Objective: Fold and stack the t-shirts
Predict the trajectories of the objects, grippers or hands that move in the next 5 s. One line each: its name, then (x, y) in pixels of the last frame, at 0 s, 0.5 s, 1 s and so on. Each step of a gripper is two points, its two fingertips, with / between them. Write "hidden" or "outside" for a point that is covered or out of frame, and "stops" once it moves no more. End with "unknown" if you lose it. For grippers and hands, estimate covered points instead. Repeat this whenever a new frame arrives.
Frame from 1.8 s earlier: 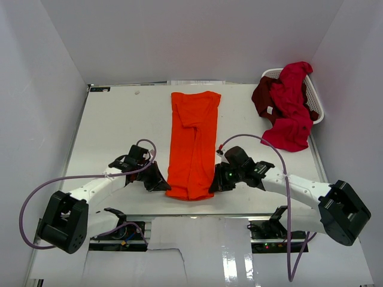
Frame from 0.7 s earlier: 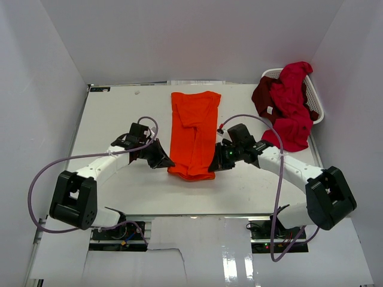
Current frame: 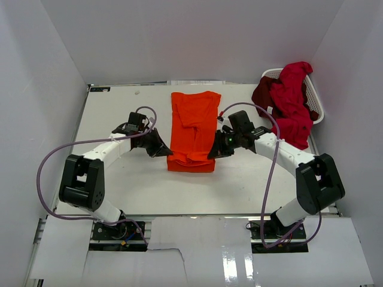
robot's left gripper: (172, 153)/(172, 153) (174, 145)/(174, 145) (174, 142)/(174, 142) (174, 140)/(174, 140) (175, 137)/(175, 137) (176, 129)/(176, 129) (176, 129)/(176, 129) (177, 128)/(177, 128) (175, 128)/(178, 125) (173, 122)/(175, 119) (166, 113)/(168, 110)
robot's right gripper: (208, 157)/(208, 157) (209, 150)/(209, 150) (210, 146)/(210, 146) (210, 142)/(210, 142) (211, 140)/(211, 140) (211, 133)/(211, 133) (211, 134)/(211, 134) (210, 131)/(210, 131) (209, 127)/(212, 127) (210, 124)/(214, 125) (213, 119)/(217, 120)

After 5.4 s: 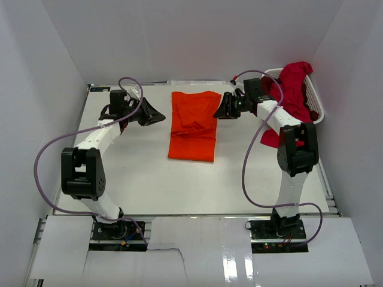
robot's left gripper: (163, 118)/(165, 117) (168, 149)/(168, 149) (178, 152)/(178, 152) (182, 151)/(182, 151) (186, 152)/(186, 152) (186, 154)/(186, 154) (186, 154)/(186, 154) (187, 154)/(187, 154) (186, 154)/(186, 154) (178, 148)/(186, 145) (166, 160)/(178, 154)
robot's right gripper: (213, 117)/(218, 118) (204, 140)/(204, 140) (192, 146)/(192, 146) (190, 144)/(190, 144) (188, 145)/(188, 145) (188, 144)/(188, 144) (185, 135)/(185, 135) (196, 103)/(196, 103) (200, 92)/(204, 92) (211, 146)/(219, 147) (212, 159)/(220, 160)

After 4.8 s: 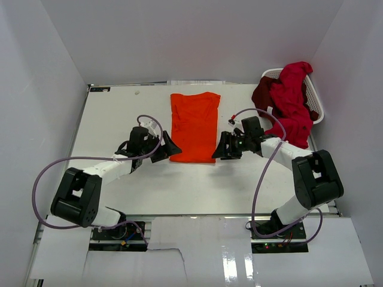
orange t-shirt: (194, 127) (194, 127) (194, 127) (194, 127) (194, 127) (194, 127) (194, 128) (194, 137) (194, 156) (195, 160) (194, 154)
robot's left gripper: (169, 156)/(181, 151) (165, 159)/(177, 153) (164, 158)/(175, 151) (165, 157)/(176, 151) (168, 156)/(176, 151) (171, 158)/(175, 154) (175, 159)/(175, 159) (179, 170)/(179, 170) (178, 196)/(178, 196) (176, 194)/(176, 194) (172, 179)/(172, 179)
robot's right gripper: (212, 156)/(220, 158) (210, 159)/(218, 161) (209, 157)/(215, 160) (212, 160)/(212, 160) (212, 160)/(212, 160) (212, 160)/(212, 160) (212, 160)/(212, 160) (218, 165)/(218, 165) (223, 191)/(223, 191) (222, 193)/(222, 193) (217, 179)/(217, 179)

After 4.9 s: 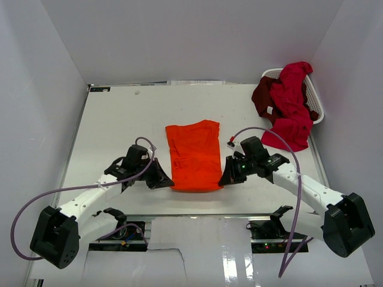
orange t-shirt: (194, 156) (193, 145) (193, 144) (194, 143) (194, 141) (193, 138) (193, 136) stops
robot's left gripper: (174, 184)/(174, 184) (169, 156)/(169, 156) (169, 141)/(169, 141) (171, 134)/(171, 134) (171, 125)/(171, 125) (170, 123)/(170, 123) (171, 120)/(171, 120) (171, 121)/(171, 121) (171, 120)/(171, 120) (171, 119)/(171, 119) (168, 117)/(173, 114)
robot's right gripper: (219, 184)/(219, 184) (212, 160)/(212, 160) (211, 144)/(211, 144) (212, 135)/(212, 135) (212, 123)/(212, 123) (211, 120)/(211, 120) (210, 117)/(210, 117) (210, 117)/(210, 117) (209, 116)/(209, 116) (207, 114)/(211, 116) (207, 116)/(213, 118)

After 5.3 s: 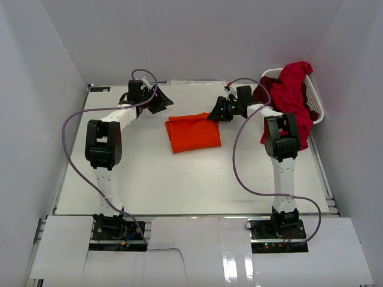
robot's left gripper: (166, 107)/(173, 103) (163, 131)/(169, 126) (168, 142)/(174, 138) (175, 136)/(179, 133) (196, 141)/(198, 140) (196, 147)/(197, 147) (190, 147)/(191, 147) (192, 139)/(192, 139) (190, 143)/(191, 142) stops
robot's right gripper: (208, 118)/(214, 119) (209, 123)/(214, 125) (211, 128)/(214, 129) (210, 131)/(215, 132) (210, 131)/(215, 132) (210, 131)/(215, 132) (210, 131)/(215, 132) (210, 131)/(215, 132) (210, 131)/(215, 132) (212, 122)/(218, 123) (201, 128)/(201, 128)

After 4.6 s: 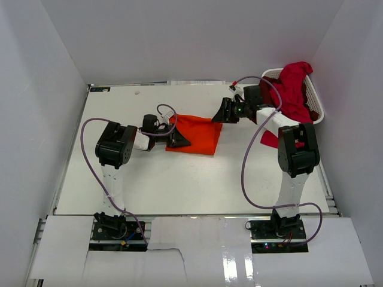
robot's right gripper: (212, 121)/(218, 122) (200, 128)/(200, 128) (183, 125)/(183, 125) (182, 129)/(182, 129) (180, 124)/(180, 124) (184, 110)/(184, 110) (189, 94)/(189, 94) (194, 124)/(194, 124) (202, 134)/(202, 134) (207, 127)/(207, 127) (213, 113)/(213, 113)

